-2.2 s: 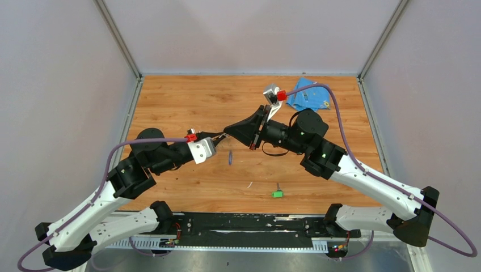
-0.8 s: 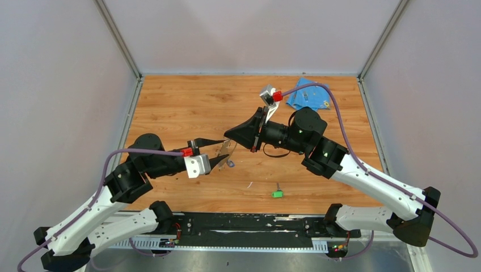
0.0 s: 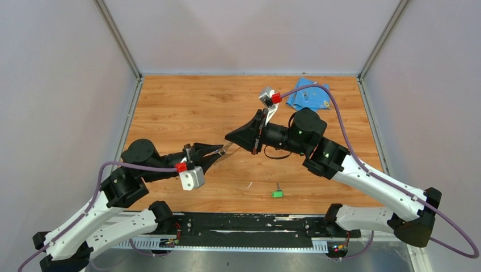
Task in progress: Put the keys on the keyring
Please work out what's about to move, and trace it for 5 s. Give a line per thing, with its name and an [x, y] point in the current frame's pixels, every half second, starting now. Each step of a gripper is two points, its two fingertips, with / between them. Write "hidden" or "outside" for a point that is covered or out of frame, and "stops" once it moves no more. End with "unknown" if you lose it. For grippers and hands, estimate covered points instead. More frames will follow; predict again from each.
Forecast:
large flat metal keyring: [228, 153] [237, 160] [234, 159] [227, 155] [223, 153] [227, 155] [227, 154] [223, 148] [222, 133] [221, 121] [223, 114]
key with blue tag: hidden [234, 180] [235, 182] [225, 175] hidden [228, 170] hidden hidden hidden [223, 116] [225, 121]
robot's left gripper: [225, 147]/[226, 152] [224, 149]/[225, 171] [221, 143]/[227, 166] [226, 132]/[238, 152] [224, 142]/[226, 145] [225, 143]/[227, 146] [227, 147]/[227, 147] [224, 148]/[224, 148] [219, 144]/[219, 144] [218, 133]/[218, 133] [214, 121]/[214, 121]
robot's right gripper: [226, 135]/[226, 135] [227, 135]/[227, 135] [227, 135]/[227, 135] [223, 135]/[223, 135] [221, 136]/[221, 136] [220, 137]/[220, 137] [220, 139]/[220, 139] [221, 145]/[221, 145] [220, 154]/[222, 146] [238, 157]/[243, 135] [221, 164]/[225, 142]

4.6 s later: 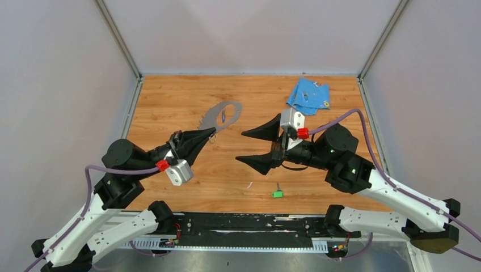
large flat metal keyring: [221, 118] [223, 112] [219, 114] [218, 116] [217, 119] [219, 123] [224, 129] [221, 139] [219, 150] [217, 157] [218, 146]
key with blue tag: [223, 116] [226, 122] hidden hidden [222, 124] [222, 125] [224, 132] [223, 147] [221, 162] [220, 171] [222, 142]
robot's left gripper: [217, 130]/[217, 130] [215, 118]/[215, 118] [214, 122]/[214, 122] [212, 122]/[212, 122] [213, 128]/[213, 128] [215, 132]/[215, 132] [221, 138]/[221, 138] [223, 142]/[224, 148] [223, 143]/[224, 149] [222, 140]/[224, 150] [220, 144]/[220, 144]
robot's right gripper: [236, 156]/[241, 134] [214, 162]/[218, 144] [204, 134]/[207, 124] [205, 142]/[207, 130] [206, 139]/[208, 132] [211, 135]/[211, 135] [220, 139]/[220, 139] [221, 141]/[221, 141] [219, 142]/[219, 142] [215, 145]/[215, 145] [214, 146]/[214, 146]

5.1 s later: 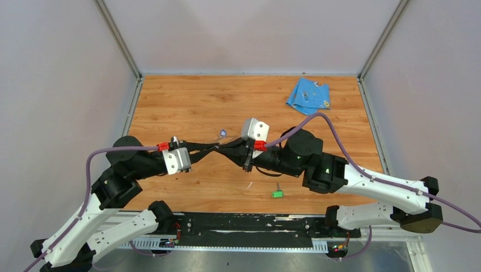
large flat metal keyring: [218, 143] [220, 149] hidden hidden hidden hidden hidden [215, 154] [219, 162] [224, 164] [223, 164]
key with blue tag: [223, 134] [228, 150] hidden hidden hidden [209, 165] [208, 165] [208, 168] [217, 178] [226, 180] [224, 182]
robot's left gripper: [221, 145]/[221, 145] [220, 151]/[220, 151] [224, 154]/[224, 154] [223, 154]/[223, 154] [222, 153]/[222, 153] [221, 153]/[221, 153] [222, 151]/[222, 151] [222, 151]/[222, 151] [222, 150]/[223, 155] [221, 146]/[223, 158] [220, 151]/[222, 163]
robot's right gripper: [214, 148]/[215, 147] [219, 157]/[222, 145] [212, 150]/[214, 134] [219, 158]/[220, 149] [217, 158]/[218, 152] [218, 150]/[218, 150] [220, 151]/[220, 149] stops

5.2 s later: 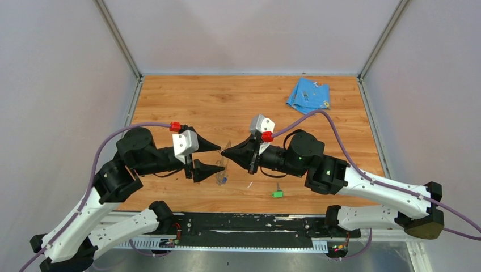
large flat metal keyring: [224, 163] [227, 161] [224, 172] [225, 176] [228, 170] [225, 175] [223, 181] [224, 179] [204, 188] [190, 193] [189, 193]
key with blue tag: [225, 180] [220, 177] [227, 190] [229, 194] [236, 185] [231, 196] [224, 199] [226, 197] [218, 209] [211, 215] [210, 214]
robot's left gripper: [222, 148]/[226, 166] [223, 151]/[226, 162] [217, 153]/[218, 177] [220, 157]/[221, 163] [223, 163]/[223, 164] [221, 160]/[221, 160] [223, 162]/[223, 163] [223, 163]/[223, 163] [221, 165]/[221, 165] [203, 145]/[203, 145] [157, 119]/[177, 133]
robot's right gripper: [221, 151]/[221, 151] [220, 153]/[220, 153] [223, 154]/[223, 154] [223, 160]/[223, 160] [221, 163]/[221, 163] [221, 163]/[221, 163] [221, 163]/[221, 163] [221, 162]/[221, 162] [224, 163]/[225, 157] [228, 180]/[233, 166] [201, 185]/[204, 173]

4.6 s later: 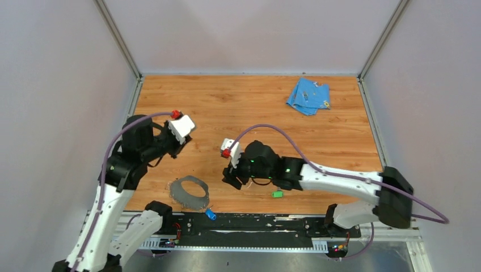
large flat metal keyring: [189, 193] [189, 193] [209, 183] [234, 172] [241, 171] [241, 171] [241, 171] [241, 171] [241, 171] [238, 170] [227, 166]
key with blue tag: [210, 214] [210, 214] [228, 202] [250, 188] [256, 189] [256, 189] [256, 189] [256, 189] [256, 190] [255, 188] [245, 183]
robot's left gripper: [189, 134]/[193, 138] [156, 117]/[176, 131] [154, 108]/[175, 121] [165, 120]/[183, 133] [171, 126]/[187, 139] [172, 126]/[187, 139] [171, 126]/[187, 139] [169, 126]/[185, 139] [168, 126]/[184, 139] [170, 127]/[185, 141] [191, 138]/[200, 155]
robot's right gripper: [223, 180]/[228, 167] [200, 188]/[203, 175] [211, 182]/[213, 170] [251, 170]/[255, 159] [225, 149]/[228, 140] [222, 163]/[222, 155] [221, 163]/[221, 159] [222, 165]/[222, 162] [220, 164]/[220, 164] [220, 162]/[220, 162] [216, 153]/[216, 153]

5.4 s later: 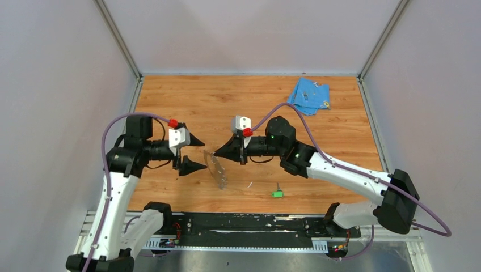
large flat metal keyring: [215, 169] [210, 176] [209, 174] [204, 176] [212, 177] [211, 178] [209, 178] [213, 178] [213, 178] [211, 174] [207, 177]
key with blue tag: [222, 183] [208, 196] [209, 191] [205, 198] [232, 192] [222, 193] [212, 189] [227, 189] [223, 190] [227, 186] [211, 192]
robot's left gripper: [205, 145]/[207, 166] [205, 148]/[206, 169] [204, 149]/[205, 166] [206, 154]/[206, 174] [202, 153]/[204, 164] [205, 161]/[205, 165] stops
robot's right gripper: [213, 153]/[213, 153] [211, 160]/[211, 160] [207, 163]/[207, 163] [204, 165]/[204, 165] [205, 164]/[205, 164] [205, 163]/[205, 163] [202, 164]/[202, 164] [201, 164]/[201, 164] [202, 167]/[202, 161] [202, 162]/[201, 154] [204, 164]/[204, 160]

